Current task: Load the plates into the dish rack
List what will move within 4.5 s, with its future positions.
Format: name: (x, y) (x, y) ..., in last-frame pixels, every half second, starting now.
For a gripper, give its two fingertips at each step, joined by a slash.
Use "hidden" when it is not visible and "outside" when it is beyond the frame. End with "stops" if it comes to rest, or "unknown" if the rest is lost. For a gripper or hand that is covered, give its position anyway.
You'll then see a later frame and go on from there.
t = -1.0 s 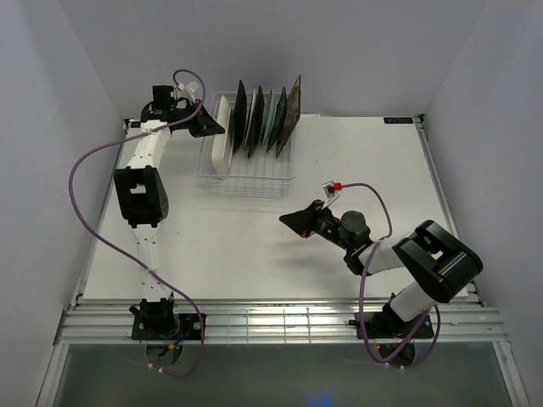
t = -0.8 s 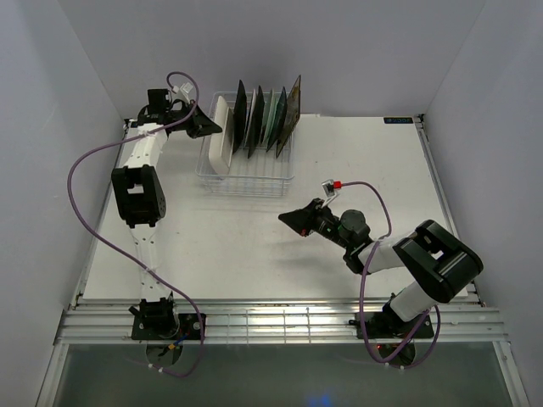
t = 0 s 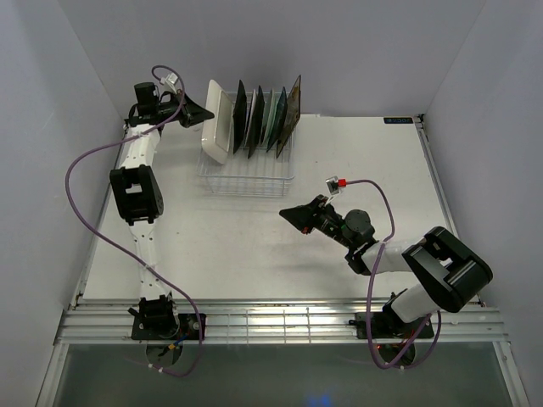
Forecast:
white square plate: (217, 122) (220, 124) (222, 125) stops
robot's left gripper: (213, 115)/(213, 115) (216, 116)/(216, 116) (219, 115)/(221, 113) (221, 116)/(227, 110) (231, 116)/(238, 111) (226, 115)/(237, 109) (203, 117)/(215, 112) (191, 143)/(206, 144) (178, 175)/(201, 184) (178, 196)/(202, 205)
robot's right gripper: (280, 210)/(280, 210) (281, 208)/(281, 208) (282, 208)/(282, 208) (283, 208)/(283, 208) (283, 208)/(283, 208) (285, 209)/(285, 209) (287, 208)/(289, 206) (294, 210)/(307, 199) (320, 213)/(343, 207) (338, 227)/(360, 225)

